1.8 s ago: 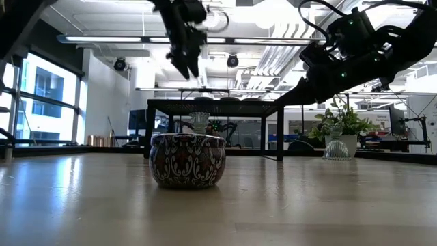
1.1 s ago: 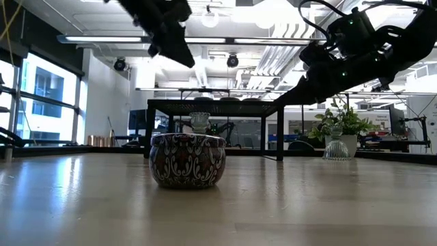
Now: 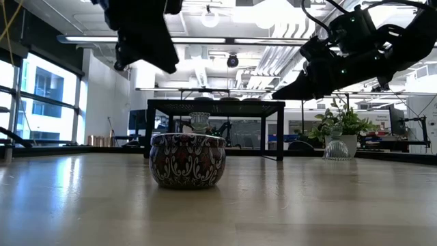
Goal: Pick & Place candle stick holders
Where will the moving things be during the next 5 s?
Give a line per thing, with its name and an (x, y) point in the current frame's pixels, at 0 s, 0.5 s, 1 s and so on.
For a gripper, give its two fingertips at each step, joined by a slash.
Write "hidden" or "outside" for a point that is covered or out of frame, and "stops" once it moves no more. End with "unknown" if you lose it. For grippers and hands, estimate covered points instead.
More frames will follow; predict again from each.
round patterned candle tin: (187, 161) (187, 161) (187, 161) (182, 159) (178, 159) (174, 160) (170, 135) (166, 71) (169, 67) (176, 102) (177, 102)
robot's left gripper: (175, 71)/(178, 62) (179, 94)/(193, 72) (169, 147)/(193, 141) (183, 150)/(216, 147) (180, 150)/(203, 150) (175, 159)/(197, 162) (157, 173)/(163, 180) (156, 83)/(155, 77) (163, 72)/(170, 69) (175, 103)/(182, 100) (177, 109)/(184, 107)
robot's right gripper: (272, 96)/(272, 96) (272, 96)/(272, 96) (272, 96)/(272, 96) (272, 96)/(272, 96) (272, 96)/(272, 96) (272, 96)/(272, 96) (271, 94)/(271, 94) (269, 86)/(269, 86) (269, 87)/(269, 87) (270, 90)/(270, 90) (271, 93)/(271, 93)

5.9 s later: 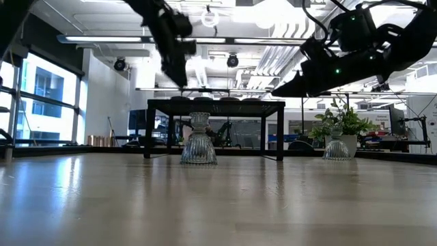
ribbed glass candlestick holder: (199, 139) (199, 139) (199, 139) (199, 139) (199, 139) (199, 139) (199, 139) (198, 138) (198, 136) (198, 135) (232, 79)
robot's left gripper: (183, 86)/(186, 84) (176, 63)/(176, 63) (176, 60)/(176, 60) (167, 70)/(167, 70) (162, 74)/(162, 74) (163, 75)/(163, 75) (162, 76)/(162, 76) (162, 77)/(162, 77) (161, 80)/(161, 80) stops
robot's right gripper: (271, 94)/(271, 94) (274, 97)/(274, 97) (264, 87)/(264, 87) (267, 83)/(267, 83) (268, 96)/(268, 96) (236, 95)/(236, 96) (207, 93)/(218, 100) (191, 109)/(202, 112) (189, 118)/(198, 121) (189, 109)/(194, 112) (236, 26)/(240, 34)

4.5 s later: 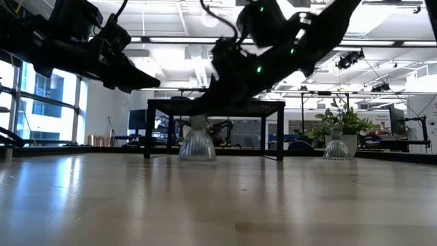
ribbed glass candlestick holder: (198, 135) (232, 79) (254, 78) (255, 90) stops
robot's right gripper: (189, 109)/(194, 112) (236, 26)/(240, 34) (249, 65)/(255, 68) (248, 77)/(253, 79) (248, 78)/(254, 80) (250, 80)/(256, 82) (248, 77)/(255, 79) (250, 54)/(256, 55) (283, 40)/(283, 40) (410, 39)/(410, 40) outside

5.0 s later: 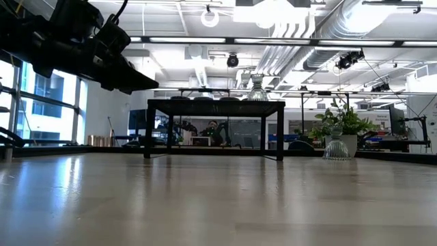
ribbed glass candlestick holder: hidden hidden hidden (361, 118) (276, 127) (223, 136) (216, 139) stops
robot's left gripper: (158, 84)/(158, 84) (158, 84)/(158, 84) (158, 84)/(158, 84) (158, 84)/(158, 84) (158, 89)/(158, 89) (164, 95)/(164, 95) (164, 95)/(164, 95) (164, 95)/(164, 95) (173, 81)/(173, 81) (186, 88)/(188, 84) (207, 107)/(215, 103)
robot's right gripper: outside outside outside (411, 87)/(396, 99) (268, 108)/(267, 110) (209, 120)/(209, 119) (200, 102)/(201, 100) (242, 43)/(241, 46) (292, 48)/(292, 48) (305, 75)/(305, 75) (306, 79)/(306, 79)

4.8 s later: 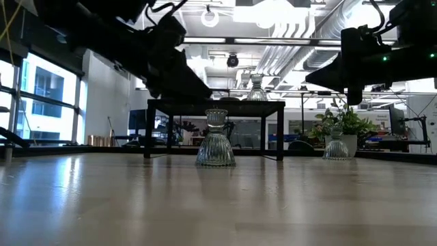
ribbed glass candlestick holder: (216, 139) (216, 139) (216, 139) (216, 139) (217, 139) (218, 129) (221, 81) (225, 58) (228, 82) (230, 89) (230, 88)
robot's left gripper: (204, 100)/(210, 95) (211, 110)/(221, 107) (218, 114)/(224, 112) (218, 115)/(224, 112) (219, 119)/(225, 116) (224, 119)/(228, 118) (223, 53)/(227, 46) (232, 44)/(238, 39) (230, 68)/(236, 65) (232, 76)/(238, 74) (231, 76)/(237, 74)

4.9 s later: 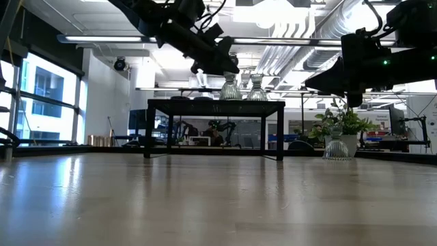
robot's left gripper: (231, 75)/(237, 73) (231, 76)/(237, 74) (230, 79)/(237, 77) (232, 82)/(239, 80) (234, 80)/(240, 78) (232, 80)/(241, 77) (226, 49)/(234, 46) (190, 37)/(189, 37) (86, 24)/(86, 24) outside outside

